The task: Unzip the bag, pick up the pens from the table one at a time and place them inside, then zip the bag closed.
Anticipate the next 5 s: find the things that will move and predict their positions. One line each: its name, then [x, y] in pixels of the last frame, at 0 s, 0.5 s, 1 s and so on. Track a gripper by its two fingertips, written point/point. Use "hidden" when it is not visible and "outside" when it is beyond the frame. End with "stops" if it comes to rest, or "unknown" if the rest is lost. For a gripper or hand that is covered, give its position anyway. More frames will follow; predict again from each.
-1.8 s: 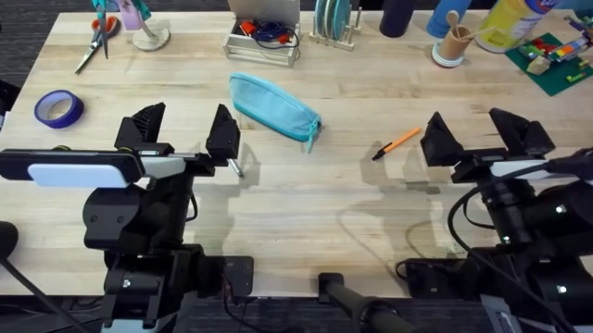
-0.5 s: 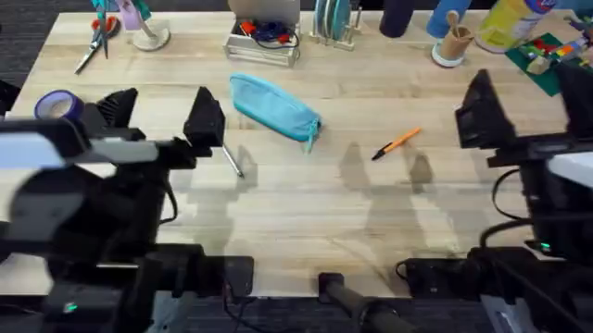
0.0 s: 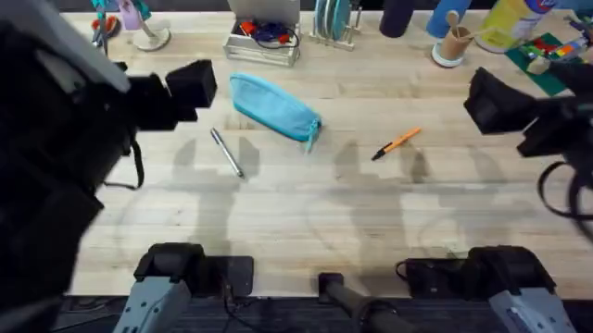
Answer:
robot's left gripper: [126, 64]/[191, 62] [140, 52]/[201, 52] [159, 61]/[214, 61] [161, 60]/[216, 65] [180, 56]/[223, 75] [200, 51]/[222, 73] [199, 34]/[219, 61] [204, 24]/[222, 57] [216, 31]/[223, 70] [233, 32]/[223, 77] [248, 51]/[236, 91]
robot's right gripper: [484, 70]/[553, 65] [450, 64]/[505, 60] [424, 76]/[473, 71] stops

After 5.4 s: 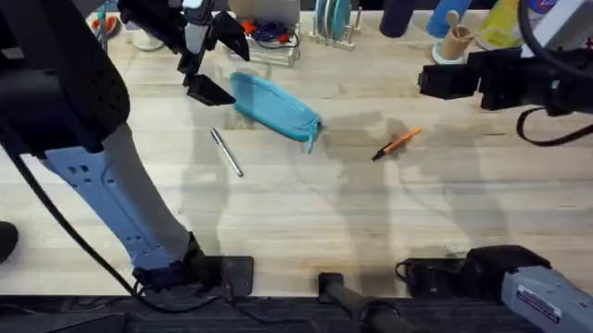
robot's left gripper: [250, 61]/[238, 98] [245, 73]/[242, 84] [244, 80]/[244, 80] stops
robot's right gripper: [424, 76]/[473, 71] [424, 76]/[473, 71] [424, 77]/[473, 72] [426, 70]/[471, 77] [392, 91]/[432, 99] [347, 121]/[386, 122] [318, 128]/[354, 126] [308, 128]/[344, 128] [298, 131]/[332, 132] [302, 127]/[326, 128] [309, 128]/[318, 128]

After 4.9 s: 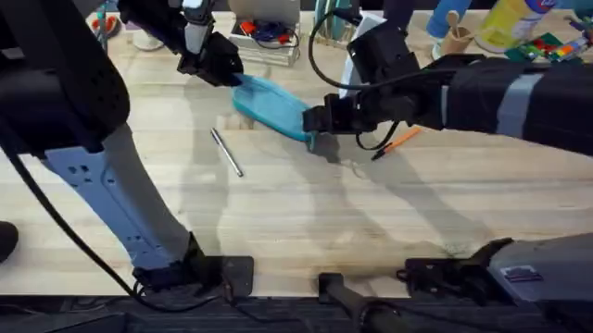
robot's right gripper: [308, 128]/[319, 128] [312, 128]/[316, 128] [316, 133]/[316, 133] [317, 129]/[318, 129] [317, 121]/[317, 121] [311, 105]/[311, 105] [301, 91]/[301, 91] [282, 84]/[282, 84] [264, 79]/[264, 79] [255, 74]/[255, 74] [245, 79]/[246, 79]

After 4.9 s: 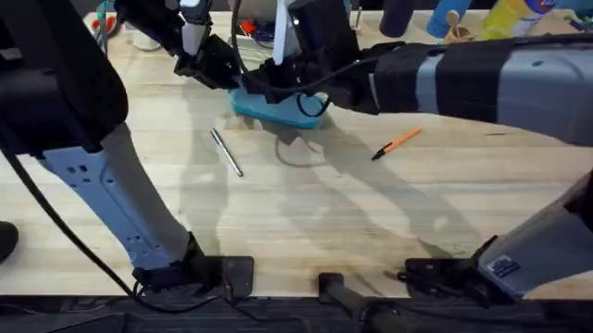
robot's left gripper: [241, 83]/[241, 83] [242, 83]/[242, 83] [242, 83]/[242, 83] [243, 82]/[243, 82] [243, 82]/[243, 82] [243, 82]/[243, 82] [250, 63]/[238, 100] [251, 67]/[238, 103] [236, 52]/[228, 92] [211, 33]/[215, 80] [185, 36]/[206, 85]
robot's right gripper: [246, 79]/[246, 79] [241, 80]/[241, 80] [239, 81]/[241, 80] [217, 95]/[250, 79] [222, 97]/[254, 75] [249, 94]/[280, 69] [293, 77]/[326, 53] [302, 70]/[337, 47] [305, 69]/[340, 45] [309, 79]/[342, 50] [317, 81]/[338, 58]

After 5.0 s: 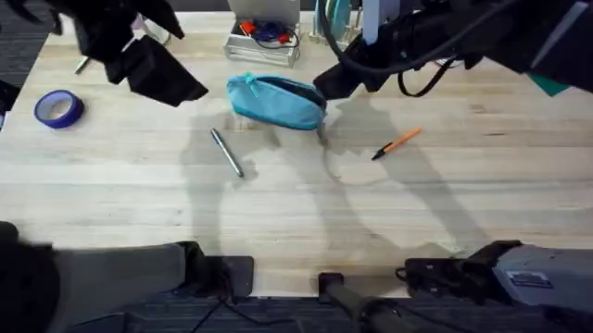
robot's left gripper: [185, 36]/[206, 85] [166, 66]/[198, 120] [183, 112]/[213, 148] [171, 107]/[204, 138] stops
robot's right gripper: [317, 81]/[338, 58] [329, 71]/[329, 71] [329, 72]/[329, 72] [327, 81]/[327, 80] [321, 100]/[321, 100] [312, 96]/[312, 96] [311, 100]/[311, 100] [308, 110]/[314, 90] [305, 118]/[315, 82] [303, 109]/[317, 73] [321, 70]/[358, 43]

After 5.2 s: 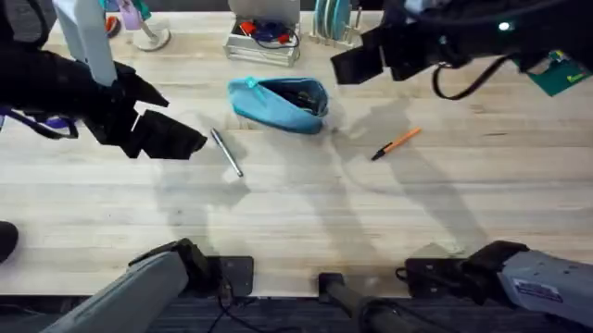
orange pen with black cap: [397, 143] [397, 143] [397, 143] [397, 143] [397, 143] [395, 143] [397, 109] [366, 85] [324, 86] [297, 93] [294, 104]
robot's right gripper: [341, 65]/[387, 45] [386, 82]/[442, 89] [398, 104]/[446, 132] [396, 122]/[429, 154] [385, 141]/[412, 168] [390, 146]/[391, 146] [393, 123]/[393, 123] [368, 73]/[368, 73] [323, 88]/[323, 88] [303, 99]/[303, 99] [296, 106]/[296, 106]

